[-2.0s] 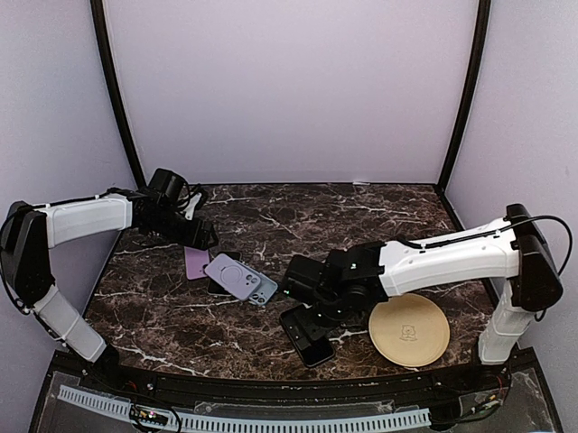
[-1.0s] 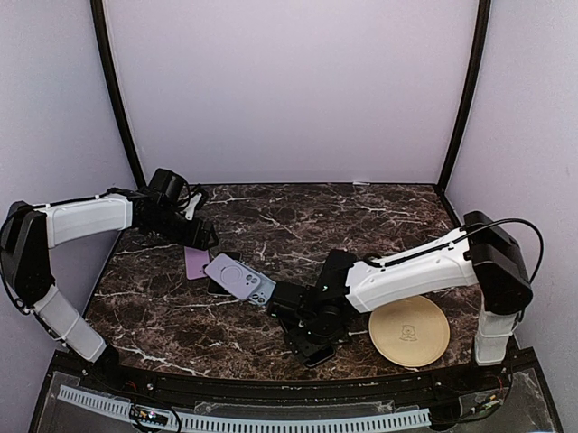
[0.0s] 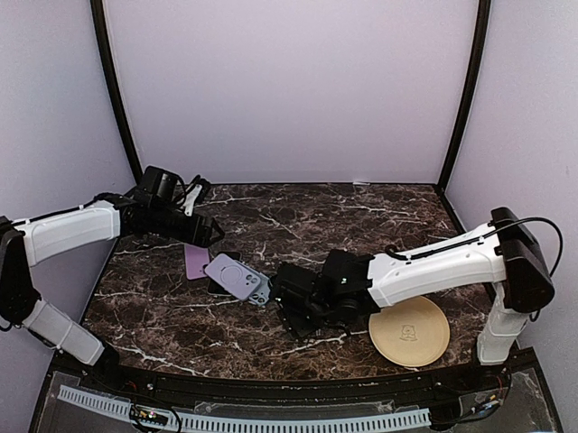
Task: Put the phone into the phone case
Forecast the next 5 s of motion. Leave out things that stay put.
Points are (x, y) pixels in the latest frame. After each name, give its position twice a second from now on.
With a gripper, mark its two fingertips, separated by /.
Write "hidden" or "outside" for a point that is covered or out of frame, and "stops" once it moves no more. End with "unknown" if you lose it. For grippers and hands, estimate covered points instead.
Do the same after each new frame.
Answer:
black phone in dark case: (296, 311) (276, 242) (267, 221) (263, 221) (265, 224) (268, 241) (267, 255) (268, 260) (273, 267) (272, 263) (272, 260)
left gripper: (224, 235)/(210, 245) (234, 196)/(226, 204) (252, 208)/(248, 214) (256, 214)/(253, 218) (259, 219)/(257, 223) (261, 233)/(259, 238) (259, 248)/(258, 254) (259, 251)/(259, 256) (260, 251)/(259, 256) (260, 248)/(259, 252) (259, 243)/(257, 248)
right gripper: (286, 325)/(312, 318) (264, 263)/(288, 256) (253, 244)/(280, 238) (249, 241)/(276, 234) (251, 249)/(274, 241) (264, 258)/(274, 254) (269, 250)/(271, 256) (268, 244)/(270, 249) (271, 252)/(273, 257) (270, 253)/(271, 259) (269, 256)/(271, 261)

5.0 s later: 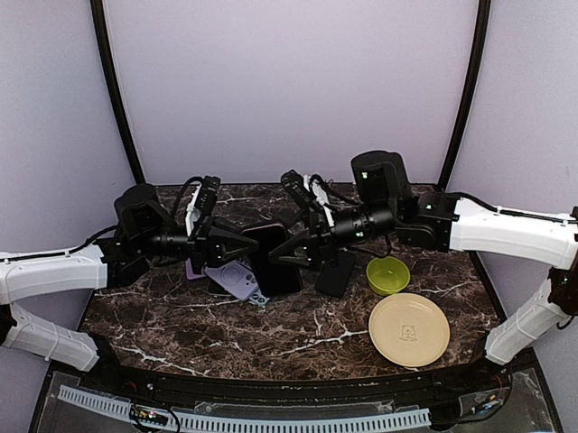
black phone in dark case: (272, 260) (269, 255) (271, 246) (271, 247) (271, 259) (270, 264) (269, 268) (270, 270) (270, 271) (266, 269) (265, 269)
left gripper: (259, 244)/(257, 248) (255, 238)/(253, 243) (255, 245)/(253, 251) (265, 255)/(263, 260) (266, 266)/(262, 270) (263, 271)/(260, 275) (262, 272)/(259, 276) (265, 265)/(261, 269) (266, 259)/(262, 263) (261, 258)/(258, 261) (259, 257)/(256, 261)
right gripper: (268, 255)/(270, 261) (279, 269)/(281, 274) (281, 261)/(283, 266) (280, 258)/(282, 263) (278, 257)/(281, 262) (270, 255)/(274, 259) (265, 254)/(269, 257) (266, 254)/(271, 258) (268, 256)/(273, 260) (277, 262)/(280, 267) (277, 252)/(280, 257)

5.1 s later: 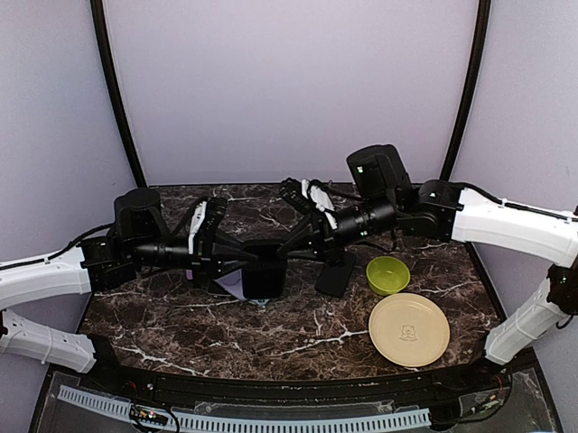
black phone in dark case: (265, 269) (261, 259) (256, 241) (271, 233) (298, 239) (296, 249) (299, 252) stops
left gripper: (258, 257)/(256, 261) (253, 247)/(251, 252) (240, 224)/(239, 232) (227, 198)/(230, 219) (219, 196)/(206, 216) (220, 198)/(206, 217) (221, 199)/(207, 218) (221, 201)/(208, 219) (222, 202)/(209, 220) (224, 203)/(211, 221) (229, 206)/(215, 223)
right gripper: (277, 251)/(280, 255) (273, 253)/(275, 258) (268, 251)/(270, 256) (280, 240)/(282, 245) (306, 239)/(308, 244) (304, 247)/(307, 253) (305, 251)/(311, 258) (303, 253)/(314, 263) (300, 257)/(312, 266) (290, 260)/(301, 269) (273, 265)/(282, 273)

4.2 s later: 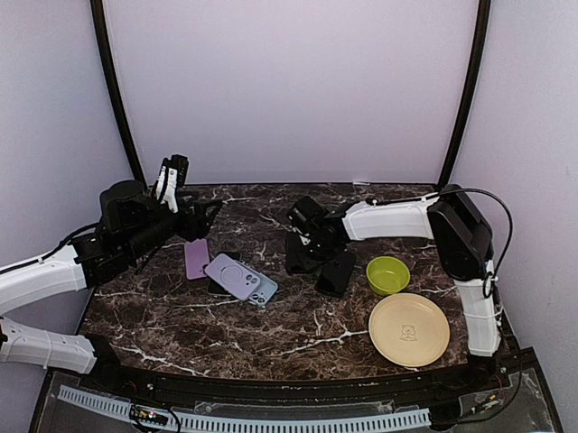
lavender phone case with ring: (232, 276) (232, 276) (232, 276) (232, 276) (229, 278) (227, 271) (230, 257) (258, 256) (274, 242) (273, 236) (270, 230)
left gripper: (222, 202)/(210, 220) (226, 204)/(213, 222) (231, 207)/(217, 223) (234, 208)/(220, 225) (235, 208)/(221, 225) (238, 210)/(223, 226) (242, 211)/(230, 227) (234, 203)/(249, 225) (238, 215)/(244, 234) (244, 233)/(243, 238) (246, 228)/(245, 232)
right gripper: (299, 258)/(312, 267) (282, 262)/(292, 271) (266, 267)/(273, 275) (251, 272)/(257, 279) (248, 279)/(253, 285) (248, 275)/(251, 279) (255, 257)/(259, 261) (287, 252)/(291, 256) (310, 238)/(313, 242) (308, 233)/(311, 237) (305, 226)/(309, 230)

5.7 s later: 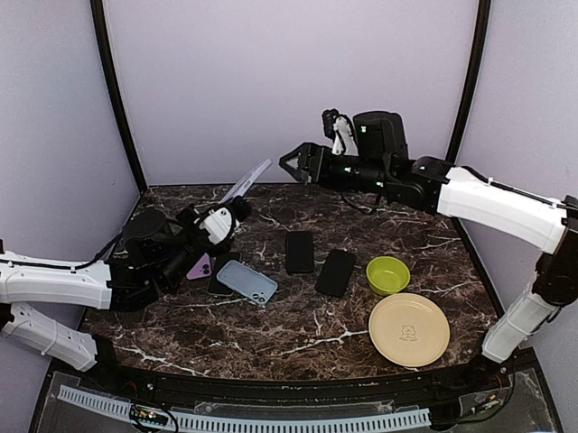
lavender phone case with ring: (242, 185) (235, 186) (236, 188) (235, 191) (239, 192) (271, 257) (303, 322) (312, 337) stops
left gripper: (235, 198)/(231, 202) (232, 199)/(228, 203) (232, 200)/(228, 204) (233, 202)/(231, 208) (238, 208)/(249, 224) (243, 211)/(237, 230) (247, 213)/(223, 234) (236, 206)/(219, 229) (217, 192)/(213, 218) (213, 230)/(186, 234) (215, 249)/(176, 255)
right gripper: (279, 161)/(294, 172) (252, 179)/(259, 190) (259, 171)/(270, 181) (240, 171)/(249, 181) (239, 181)/(245, 186) (268, 247)/(272, 252) (299, 312)/(303, 317) (311, 313)/(320, 319) (316, 292)/(334, 300) stops

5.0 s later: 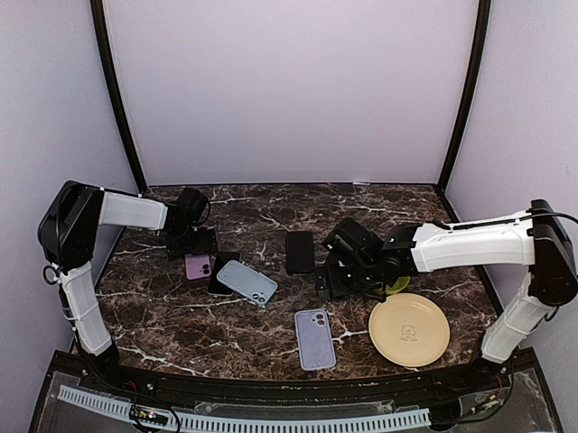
pink-purple phone: (197, 259) (197, 259) (196, 259) (195, 259) (191, 255) (212, 227) (237, 206) (251, 208) (262, 214) (286, 197) (290, 183)
left gripper: (215, 251)/(175, 256) (215, 251)/(175, 257) (214, 252)/(176, 257) (210, 253)/(179, 257) (206, 251)/(176, 254) (223, 234)/(199, 225) (247, 221)/(226, 201) (259, 223)/(238, 197) (264, 227)/(240, 195) (274, 206)/(254, 199) (287, 199)/(280, 201)
right gripper: (318, 289)/(338, 298) (318, 289)/(338, 298) (318, 288)/(338, 298) (318, 288)/(338, 297) (317, 276)/(335, 288) (299, 233)/(317, 234) (270, 206)/(286, 198) (258, 209)/(268, 204) (275, 209)/(279, 214) (295, 201)/(300, 204) (297, 195)/(303, 196)

